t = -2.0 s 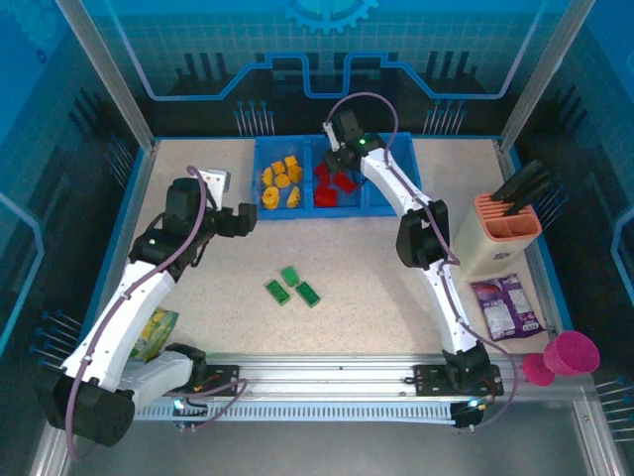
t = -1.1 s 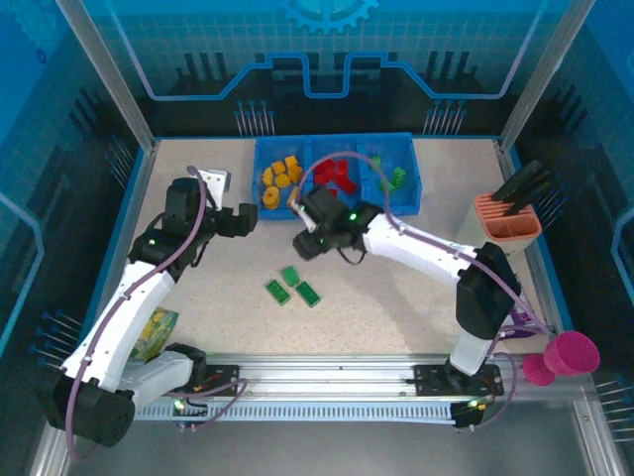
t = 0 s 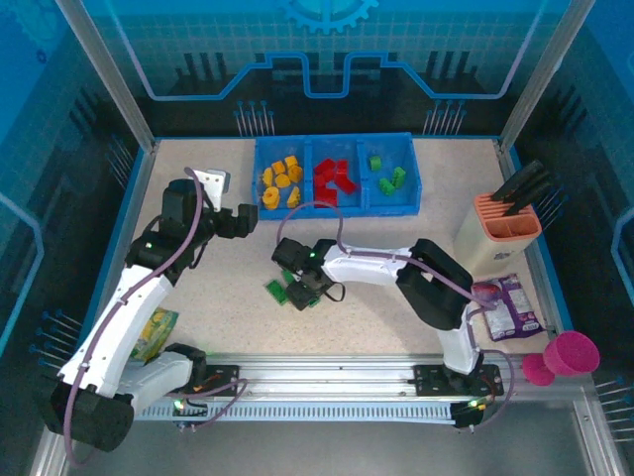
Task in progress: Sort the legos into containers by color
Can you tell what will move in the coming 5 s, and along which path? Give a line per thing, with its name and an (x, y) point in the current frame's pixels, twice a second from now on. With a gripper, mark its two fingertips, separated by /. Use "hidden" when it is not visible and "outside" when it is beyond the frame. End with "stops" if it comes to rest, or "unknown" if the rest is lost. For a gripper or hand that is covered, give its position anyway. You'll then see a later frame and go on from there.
long green lego brick: (308, 294) (326, 293) hidden hidden hidden hidden hidden hidden (394, 164) stops
robot's right gripper: (301, 300)/(319, 285) (315, 295)/(322, 288) (378, 216)/(388, 213) (383, 157)/(392, 154) (379, 161)/(387, 158) (380, 161)/(392, 158) (381, 158)/(395, 154) (353, 176)/(370, 169) (286, 268)/(302, 255) (281, 276)/(298, 263) (284, 282)/(296, 274)

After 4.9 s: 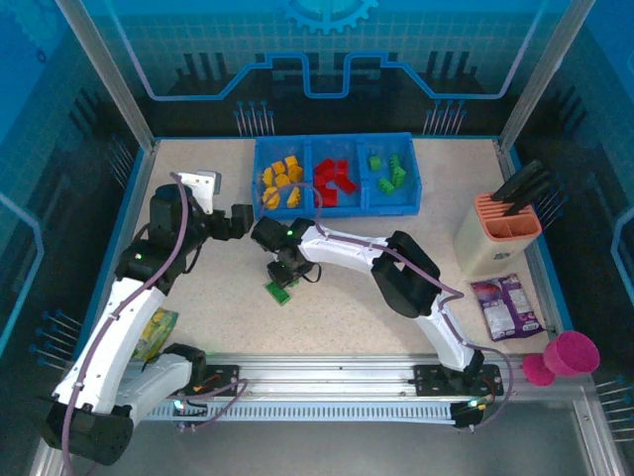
short green lego brick: (289, 276) hidden hidden hidden hidden hidden hidden (382, 171) stops
robot's right gripper: (283, 282)/(296, 273) (300, 282)/(309, 276) (373, 217)/(383, 214) (381, 169)/(390, 166) (377, 167)/(385, 165) (378, 174)/(387, 172) (374, 172)/(388, 169) (383, 161)/(390, 159) (326, 206)/(337, 200) (279, 287)/(288, 279) (275, 293)/(290, 279)

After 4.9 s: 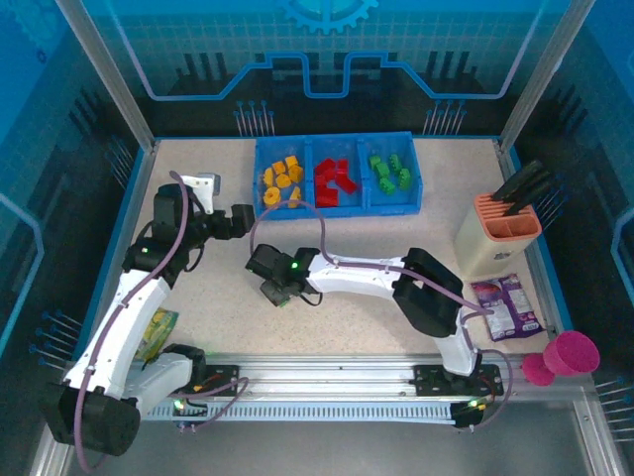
long green lego brick: (277, 293) (277, 293) hidden hidden hidden hidden hidden (371, 178) stops
robot's left gripper: (213, 208)/(249, 209) (213, 208)/(249, 209) (214, 208)/(249, 209) (215, 209)/(250, 210) (212, 209)/(247, 210) (212, 211)/(247, 211) (212, 211)/(247, 211) (212, 211)/(248, 211) (213, 211)/(248, 211) (212, 202)/(247, 200) (203, 222)/(238, 219)
robot's right gripper: (275, 291)/(289, 279) (270, 296)/(287, 281) (277, 294)/(284, 287) (352, 243)/(361, 239) (385, 174)/(394, 172) (376, 169)/(385, 168) (371, 175)/(380, 174) (368, 174)/(377, 173) (376, 166)/(385, 165) (398, 198)/(418, 195) (392, 232)/(426, 225)

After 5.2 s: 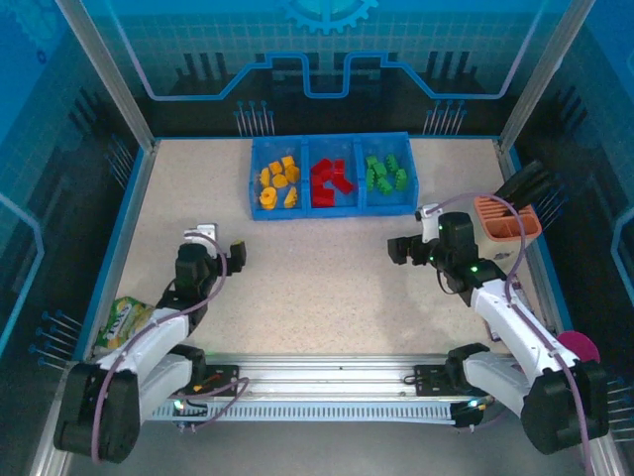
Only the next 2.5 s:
robot's left gripper: (201, 241)/(236, 241) (211, 233)/(244, 235) (209, 220)/(242, 222) stops
robot's right gripper: (393, 240)/(426, 233) (392, 236)/(425, 228) (414, 241)/(449, 236) (406, 232)/(439, 226) (406, 223)/(438, 216) (406, 223)/(438, 217)

